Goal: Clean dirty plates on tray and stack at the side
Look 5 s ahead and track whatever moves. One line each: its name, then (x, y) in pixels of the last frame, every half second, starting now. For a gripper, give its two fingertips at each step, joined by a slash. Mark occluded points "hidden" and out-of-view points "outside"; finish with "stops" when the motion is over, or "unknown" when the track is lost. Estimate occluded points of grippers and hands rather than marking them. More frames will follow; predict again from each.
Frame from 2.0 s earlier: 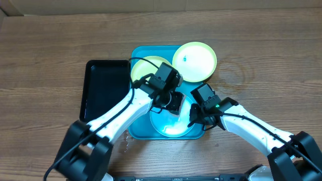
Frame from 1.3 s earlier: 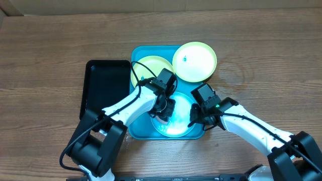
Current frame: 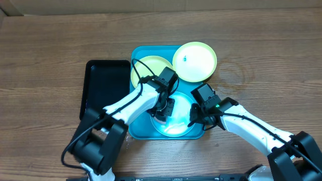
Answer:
dark green sponge: (162, 115) (167, 108) (168, 107) (165, 112) (165, 114) (138, 107) (111, 101) (108, 105) (110, 108) stops
robot's left gripper: (163, 113)/(163, 113) (174, 116)/(174, 116) (165, 101)/(165, 101) (165, 112)/(165, 112) (174, 114)/(174, 114) (135, 93)/(135, 93) (103, 97)/(103, 97) (107, 103)/(107, 103) (108, 105)/(109, 105) (111, 101)/(113, 101) (100, 87)/(116, 82)

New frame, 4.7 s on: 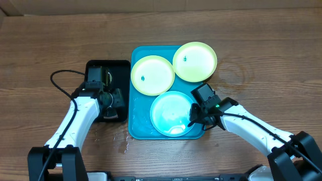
robot's left gripper: (107, 103)/(120, 100) (90, 77)/(109, 70) (82, 77)/(106, 66) stops

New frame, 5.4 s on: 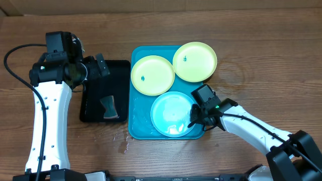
light blue plate: (173, 114) (175, 115) (163, 106) (143, 95) (130, 86) (122, 80) (115, 76) (109, 79) (108, 75) (110, 72) (110, 72)
robot's right gripper: (196, 116)/(199, 117) (199, 118)/(199, 118) (191, 109)/(191, 109) (167, 95)/(168, 95) (154, 87)/(154, 87) (147, 80)/(147, 80) (143, 77)/(143, 77) (132, 76)/(132, 76) (128, 64)/(128, 64) stops

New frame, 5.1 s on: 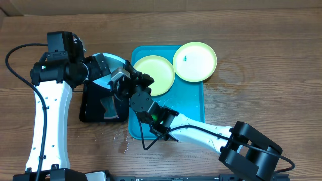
light blue plate: (110, 72) (117, 71) (128, 65) (191, 49) (241, 59) (249, 75) (239, 81) (236, 83) stops
robot's right gripper: (129, 64)/(129, 63) (145, 70)/(145, 70) (155, 64)/(155, 64) (217, 52)/(217, 52) (265, 76)/(265, 76) (268, 91)/(268, 91) (256, 97)/(256, 97) (248, 95)/(256, 102) (210, 72)/(219, 77) (173, 81)/(181, 83) (171, 81)/(178, 83)

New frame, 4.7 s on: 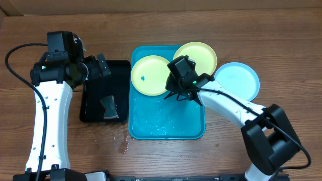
yellow plate: (152, 75) (153, 77) (154, 82) (158, 90) (158, 90) (158, 90) (158, 90) (160, 91) (164, 97) stops
robot's right gripper: (170, 81)/(177, 84) (170, 82)/(176, 85) (176, 89)/(176, 89) (185, 111)/(188, 112) (176, 96)/(187, 99) (176, 85)/(185, 87) (179, 87)/(183, 87) (185, 96)/(185, 96) (186, 91)/(193, 92) (216, 58)/(225, 63) (217, 56)/(226, 61)

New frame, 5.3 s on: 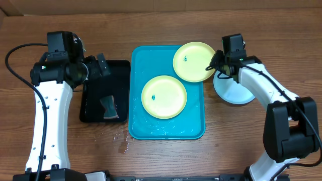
yellow plate: (195, 62) (193, 62) (190, 62) (184, 61) stops
robot's right gripper: (214, 60)/(222, 64) (214, 67)/(217, 68) (207, 68)/(208, 69) (197, 76)/(205, 77) (182, 83)/(191, 83) (185, 96)/(193, 95) (181, 99)/(185, 98) (182, 99)/(187, 98) (188, 103)/(188, 103) stops

